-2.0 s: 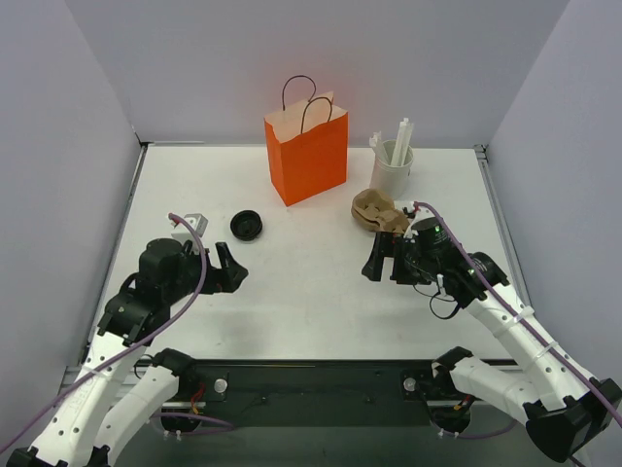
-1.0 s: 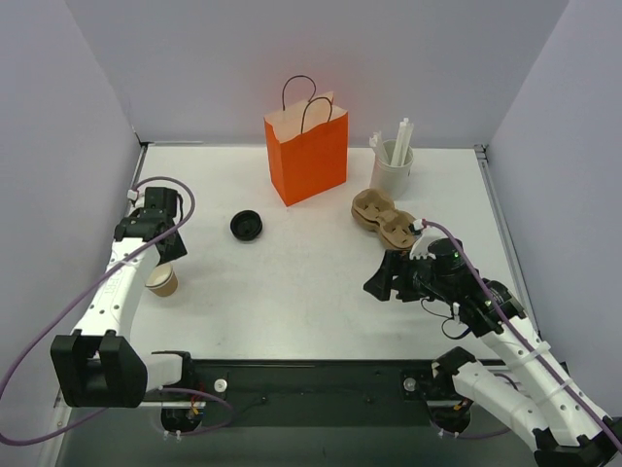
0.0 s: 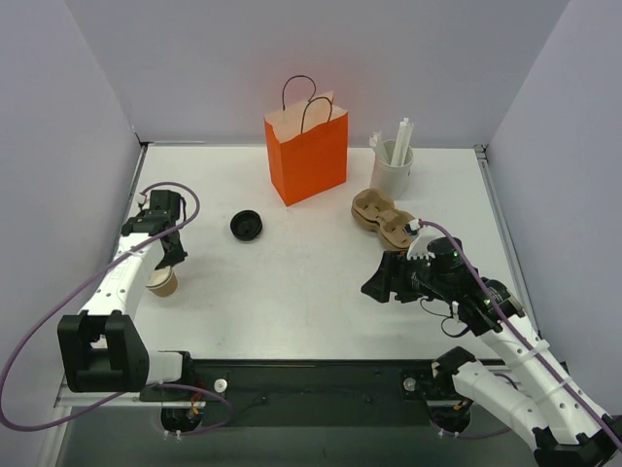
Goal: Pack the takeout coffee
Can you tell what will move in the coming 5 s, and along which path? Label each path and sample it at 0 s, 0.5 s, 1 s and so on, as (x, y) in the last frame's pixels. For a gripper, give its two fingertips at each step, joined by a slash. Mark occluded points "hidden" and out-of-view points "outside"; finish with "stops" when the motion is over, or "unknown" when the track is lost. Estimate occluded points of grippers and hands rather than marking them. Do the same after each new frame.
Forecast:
brown paper cup: (160, 277) (158, 279) (154, 275) (156, 272) (176, 267) (217, 261) (238, 270) (242, 270) stops
second brown paper cup: (161, 278) (159, 282) (155, 277) (157, 274) (178, 269) (223, 263) (243, 272) (247, 272) (247, 275) stops
robot's left gripper: (162, 268)/(171, 265) (166, 268)/(168, 268) (159, 262)/(161, 261) (166, 256)/(168, 255) (171, 257)/(172, 256) (232, 256)/(234, 256) (242, 261)/(244, 262) (245, 265)/(246, 265) stops
robot's right gripper: (364, 289)/(382, 286) (364, 289)/(382, 286) (363, 288)/(381, 286) (359, 286)/(378, 285) (355, 282)/(373, 282) (293, 249)/(306, 253) (253, 254)/(263, 258) (248, 252)/(257, 257) stops

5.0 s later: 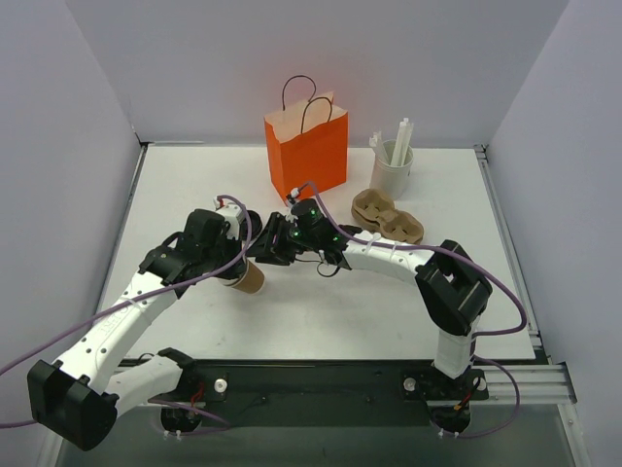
brown paper cup: (241, 274) (242, 273) (241, 273) (238, 265) (237, 245) (263, 245) (294, 276) (297, 282) stops
second brown paper cup: (245, 277) (246, 275) (245, 276) (245, 277) (245, 277) (245, 276) (245, 276) (245, 276) (245, 276) (228, 274) (182, 273)
robot's left gripper: (243, 268)/(245, 269) (244, 267)/(246, 267) (243, 266)/(245, 266) (241, 265)/(243, 266) (236, 251)/(238, 252) (275, 245)/(276, 246) (300, 279)/(302, 279) (291, 272)/(307, 281) (238, 264)/(260, 269) (249, 273)/(257, 275) (172, 272)/(181, 271)
robot's right gripper: (247, 255)/(254, 259) (247, 257)/(254, 260) (248, 260)/(253, 263) (253, 264)/(258, 267) (273, 254)/(280, 257) (345, 269)/(354, 269) (380, 292)/(390, 292) stops

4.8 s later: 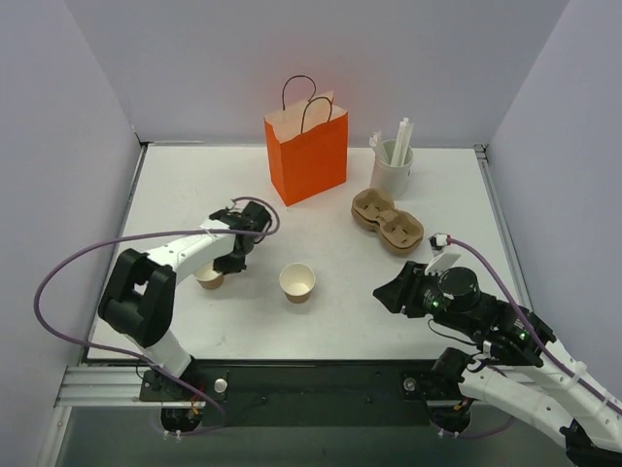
second brown paper cup: (207, 270) (150, 277) (145, 277) hidden hidden (141, 276) stops
robot's left gripper: (216, 272)/(224, 272) (148, 276)/(162, 272) (168, 225)/(189, 219) (243, 221)/(261, 227) (249, 217)/(266, 223) (253, 220)/(264, 224) (259, 222)/(263, 223) (254, 226)/(264, 229) (255, 220)/(265, 223) (257, 224)/(265, 226) (259, 228)/(261, 229)

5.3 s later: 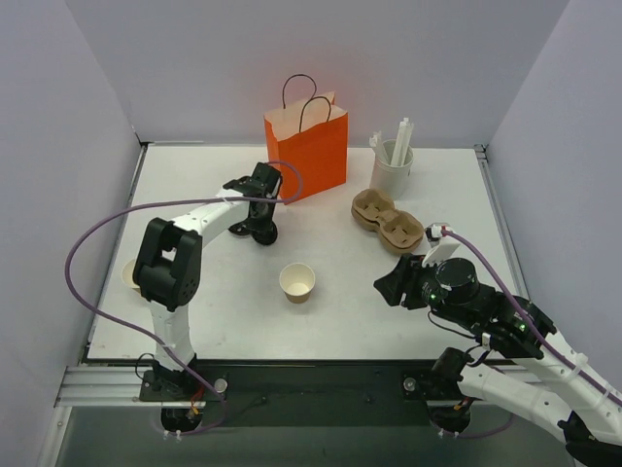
black plastic lid: (262, 231) (262, 236) (262, 242) (273, 243) (288, 243) (300, 245) (301, 254) (300, 258) (298, 259) (300, 258) (309, 261)
robot's left gripper: (259, 230)/(260, 230) (251, 223)/(261, 224) (242, 246)/(253, 246) (248, 249)/(250, 249) (270, 233)/(271, 232) (302, 243)/(302, 243) (307, 257)/(306, 257) (307, 261)/(307, 260) (306, 262)/(305, 261) (306, 264)/(303, 262) (293, 245)/(299, 243)
robot's right gripper: (376, 283)/(389, 282) (376, 283)/(389, 282) (378, 283)/(391, 282) (378, 283)/(391, 282) (349, 271)/(361, 268) (321, 267)/(329, 259) (313, 260)/(321, 248) (308, 256)/(314, 246) (307, 248)/(311, 242) (308, 248)/(308, 247) (326, 245)/(326, 245)

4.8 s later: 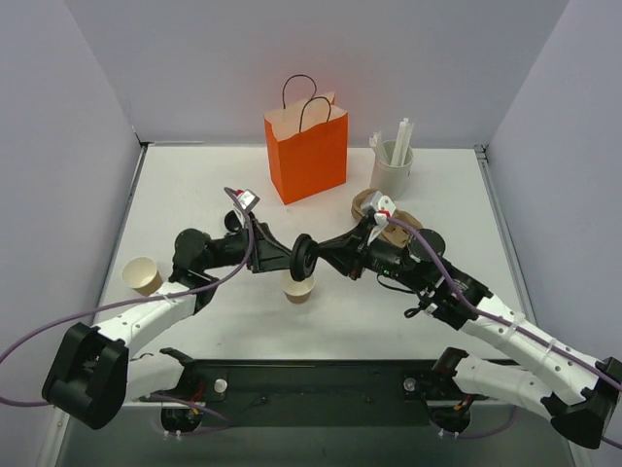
black plastic lid: (303, 257) (319, 267) (300, 272) (296, 279) stops
robot's left gripper: (305, 260)/(301, 260) (224, 227)/(247, 218) (202, 258)/(231, 249) (201, 260)/(231, 252) (200, 262)/(231, 253) (201, 262)/(232, 254) (221, 265)/(248, 262) (256, 282)/(275, 279) (270, 284)/(287, 281) (274, 279)/(291, 277) (278, 279)/(291, 278)
robot's right gripper: (316, 248)/(316, 247) (336, 262)/(337, 262) (316, 268)/(317, 268) (309, 274)/(310, 274) (308, 273)/(308, 273) (309, 274)/(310, 274) (305, 276)/(313, 273) (316, 275)/(325, 273) (313, 280)/(324, 278) (314, 284)/(326, 281) (323, 265)/(330, 266)

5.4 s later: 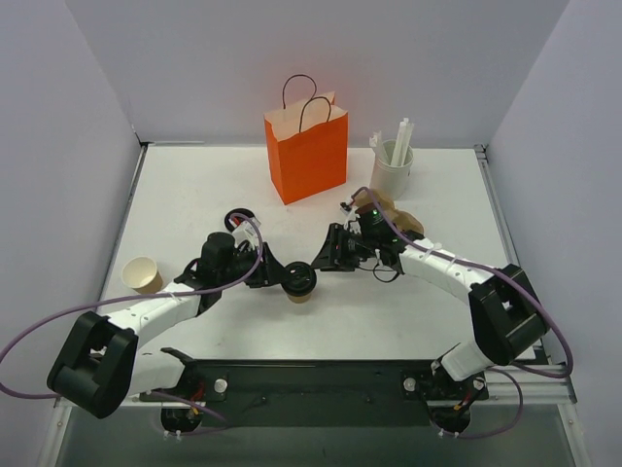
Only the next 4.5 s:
robot's left gripper: (281, 277)/(292, 276) (282, 276)/(293, 275) (282, 275)/(292, 274) (279, 273)/(289, 272) (279, 274)/(290, 273) (281, 275)/(292, 274) (283, 275)/(294, 273) (278, 278)/(291, 276) (276, 272)/(295, 269) (266, 275)/(284, 273)
robot's right gripper: (313, 266)/(320, 268) (312, 267)/(315, 268) (313, 269)/(315, 270) (317, 272)/(323, 273) (311, 280)/(317, 281) (311, 287)/(316, 288) (315, 286)/(318, 287) (321, 284)/(330, 285) (312, 271)/(327, 272) (300, 263)/(318, 263)

